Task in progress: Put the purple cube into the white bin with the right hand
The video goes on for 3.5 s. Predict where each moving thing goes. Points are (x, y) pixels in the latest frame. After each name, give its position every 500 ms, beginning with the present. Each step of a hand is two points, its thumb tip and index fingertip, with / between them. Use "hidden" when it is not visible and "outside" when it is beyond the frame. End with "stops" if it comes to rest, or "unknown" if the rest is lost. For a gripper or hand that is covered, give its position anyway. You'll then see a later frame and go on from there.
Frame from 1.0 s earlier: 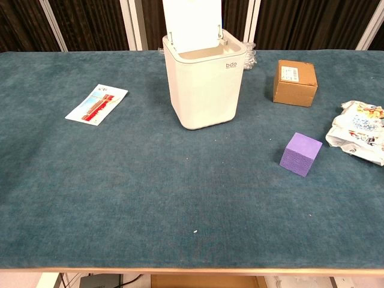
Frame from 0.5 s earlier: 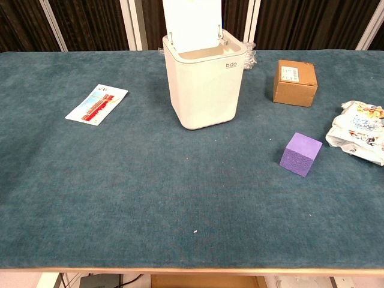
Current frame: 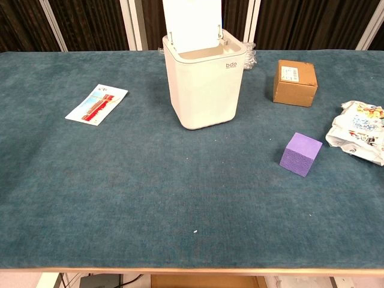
purple cube: (301, 154) (301, 154) (301, 154) (302, 148) (293, 76) (248, 12) (194, 17) hidden
right robot hand: outside (383, 135)/(357, 85) (330, 184)/(280, 136) (298, 160)/(285, 149) (284, 85)/(273, 72) (238, 14)/(230, 3) (186, 26)/(177, 12) (196, 55)/(172, 16)

